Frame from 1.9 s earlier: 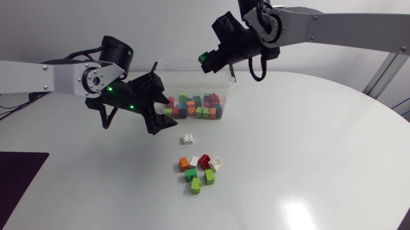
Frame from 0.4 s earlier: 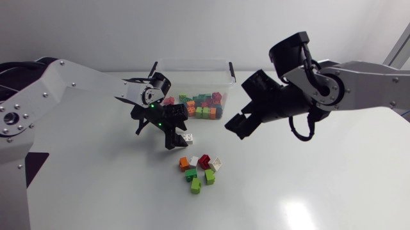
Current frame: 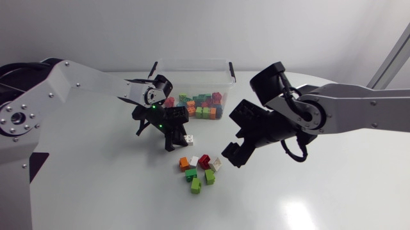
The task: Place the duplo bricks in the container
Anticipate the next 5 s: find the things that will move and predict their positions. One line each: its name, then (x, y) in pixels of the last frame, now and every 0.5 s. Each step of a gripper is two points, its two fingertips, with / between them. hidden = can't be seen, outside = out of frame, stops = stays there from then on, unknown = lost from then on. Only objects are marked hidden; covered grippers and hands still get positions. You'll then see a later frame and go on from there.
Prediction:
white square duplo brick: (188, 139) (183, 141) (174, 125) (174, 105) (182, 59) (176, 50) (177, 96) (179, 101) stops
white square duplo brick: (215, 164) (215, 164) hidden hidden hidden hidden hidden hidden (202, 59) (201, 54) hidden
robot's left gripper: (187, 141)/(187, 148) (180, 142)/(180, 149) (172, 126)/(172, 134) (172, 107)/(173, 115) (179, 62)/(183, 69) (173, 55)/(179, 60) (154, 50)/(172, 60) (146, 71)/(164, 86) (159, 100)/(172, 119) (165, 125)/(172, 149) (174, 143)/(175, 169)
robot's right gripper: (222, 161)/(238, 141) (218, 179)/(232, 158) (212, 174)/(225, 155) (214, 171)/(221, 162) (218, 158)/(223, 150) (212, 131)/(219, 124) (207, 98)/(214, 91) (201, 74)/(208, 69) (198, 63)/(205, 58) (197, 57)/(204, 54) (194, 64)/(210, 57)

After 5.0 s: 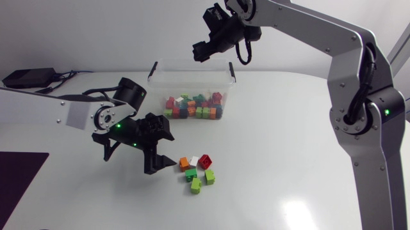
orange duplo brick: (184, 164) (184, 164) (184, 163) (182, 161) (172, 150) (162, 124) (162, 93) (170, 72) (176, 63) (179, 74) (182, 89)
red duplo brick: (205, 162) (205, 162) (205, 162) (205, 162) (205, 162) hidden hidden hidden (213, 120) (213, 103) (212, 83)
robot's left gripper: (174, 143)/(175, 169) (179, 157)/(179, 182) (183, 157)/(185, 178) (185, 164)/(186, 172) (173, 148)/(174, 156) (161, 125)/(164, 133) (163, 93)/(167, 101) (170, 72)/(175, 78) (175, 63)/(181, 67) (170, 61)/(186, 71) (170, 82)/(184, 102)
robot's right gripper: (194, 64)/(210, 57) (199, 71)/(219, 61) (209, 111)/(229, 98) (206, 148)/(223, 130) (200, 166)/(214, 147) (202, 177)/(215, 158) (203, 172)/(210, 160) (206, 157)/(211, 150) (212, 135)/(218, 129) (215, 100)/(221, 94) (210, 76)/(217, 71)

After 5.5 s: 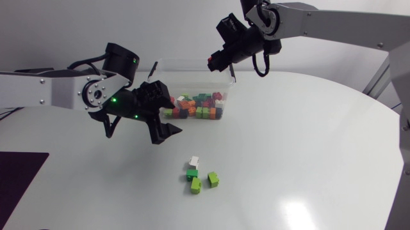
red duplo brick: (211, 62) (209, 98) (211, 103) (211, 103) (211, 103) (211, 103) (211, 103) hidden hidden hidden (211, 103)
small white duplo brick: (193, 162) (193, 162) (193, 162) (193, 162) (193, 162) (193, 163) (189, 159) (179, 133) (171, 101) (169, 60) (172, 61)
dark green duplo brick: (192, 174) (192, 174) (192, 174) (193, 174) (200, 176) stops
robot's left gripper: (175, 111)/(182, 136) (177, 134)/(177, 162) (185, 145)/(182, 172) (190, 154)/(186, 180) (199, 152)/(194, 178) (198, 161)/(195, 173) (192, 163)/(190, 172) (180, 131)/(180, 141) (177, 101)/(179, 111) (170, 57)/(175, 64) (174, 62)/(179, 68)
robot's right gripper: (208, 71)/(215, 67) (201, 75)/(215, 67) (211, 84)/(229, 73) (222, 120)/(240, 104) (223, 158)/(240, 138) (218, 171)/(235, 148) (217, 190)/(232, 169) (210, 191)/(225, 172) (210, 184)/(219, 173) (218, 178)/(223, 171) (223, 168)/(229, 162)

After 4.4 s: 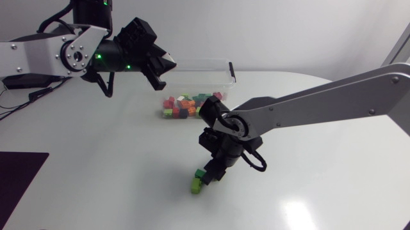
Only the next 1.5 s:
small white duplo brick: (168, 59) (172, 61) (177, 78) (176, 94)
robot's left gripper: (171, 60)/(176, 68) (172, 60)/(178, 66) (176, 56)/(186, 65) (159, 50)/(176, 68)
robot's right gripper: (214, 180)/(221, 172) (222, 169)/(227, 163) (229, 159)/(241, 148) (218, 176)/(232, 157)

